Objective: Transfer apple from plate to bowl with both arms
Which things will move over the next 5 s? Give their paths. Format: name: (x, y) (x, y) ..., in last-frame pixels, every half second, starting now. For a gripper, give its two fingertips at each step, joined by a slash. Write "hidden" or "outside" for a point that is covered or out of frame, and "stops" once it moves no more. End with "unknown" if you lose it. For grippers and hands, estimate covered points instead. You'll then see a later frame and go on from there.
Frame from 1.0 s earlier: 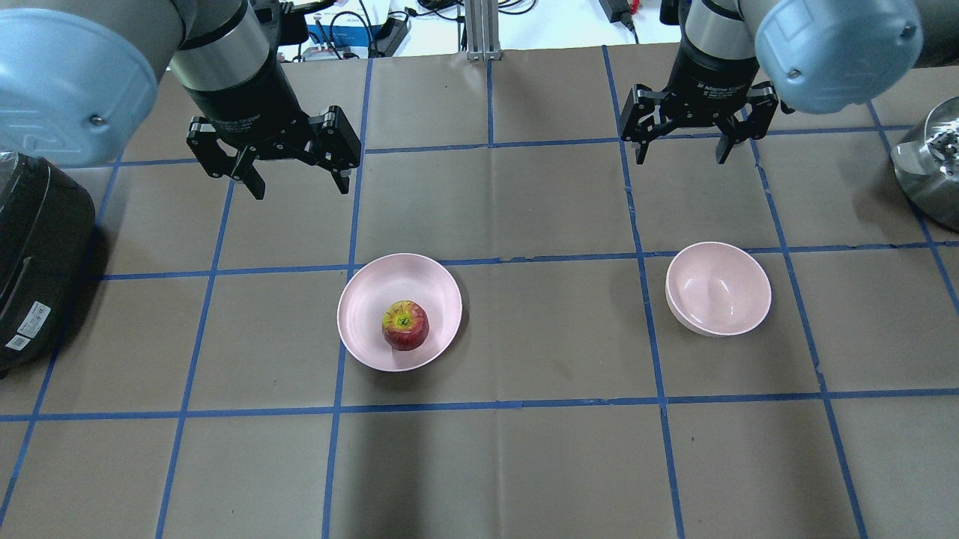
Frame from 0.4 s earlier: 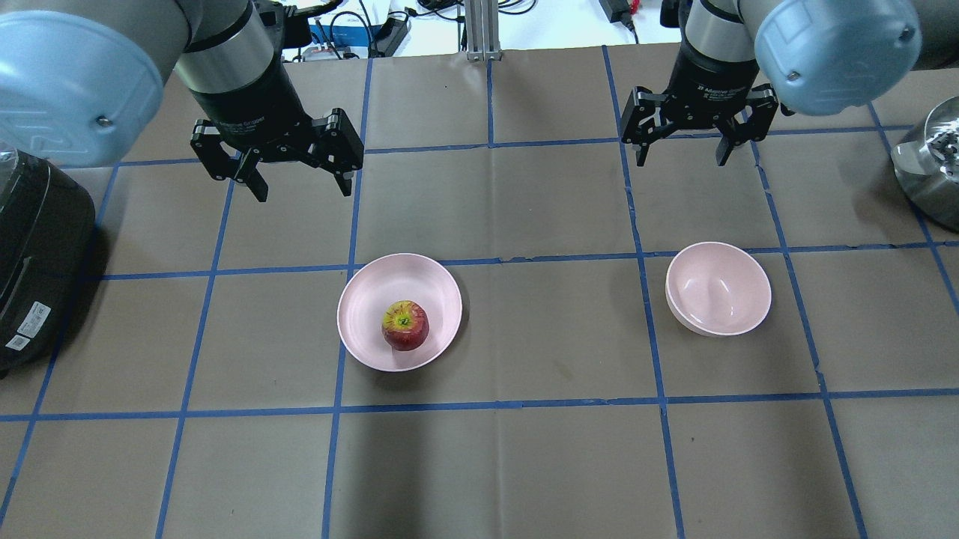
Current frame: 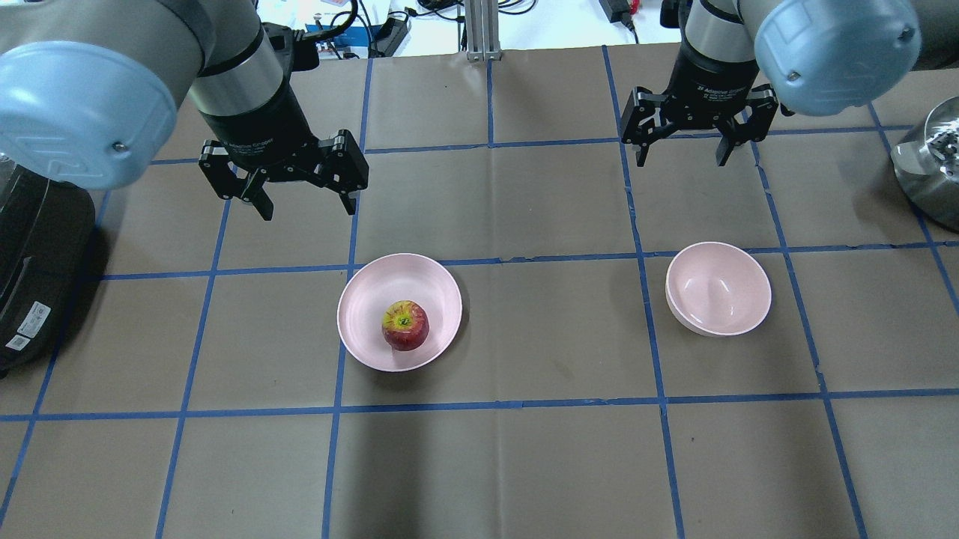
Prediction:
red-yellow apple: (405, 325) (405, 325) (405, 325) (405, 325) (405, 325) (401, 329) (392, 283) (395, 242) (416, 242) (460, 248) (528, 251)
pink bowl: (718, 289) (718, 289) (718, 289) (718, 289) (718, 289) (707, 280) (665, 251) (610, 259) (597, 271) stops
robot's left gripper: (276, 215)/(351, 210) (340, 262)/(408, 260) (371, 306)/(428, 319) (382, 310)/(429, 337) (392, 302)/(431, 334) (390, 317)/(418, 344) (382, 273)/(413, 300) (378, 231)/(424, 243) (392, 240)/(442, 241) (432, 252)/(481, 248) (498, 252)/(543, 240)
robot's right gripper: (643, 160)/(716, 161) (643, 160)/(716, 161) (691, 206)/(759, 204) (725, 259)/(785, 256) (731, 278)/(776, 276) (747, 279)/(751, 278) (712, 249)/(715, 249) (647, 260)/(650, 260) (631, 272)/(650, 274) (630, 238)/(674, 242) (678, 166)/(747, 166)

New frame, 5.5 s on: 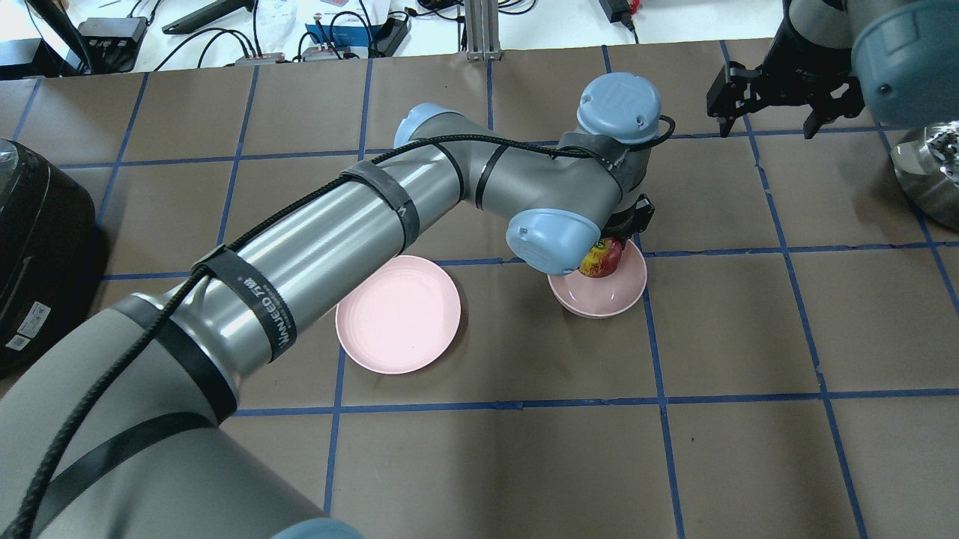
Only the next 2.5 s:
robot's left gripper: (574, 263)/(614, 246) (575, 276)/(627, 255) (550, 249)/(609, 232) (455, 209)/(525, 199) (318, 204)/(395, 201) (261, 217)/(340, 214)
robot's right gripper: (726, 131)/(803, 133) (731, 131)/(809, 134) (734, 133)/(811, 136) (714, 130)/(791, 133) (659, 136)/(734, 136) (648, 140)/(721, 141)

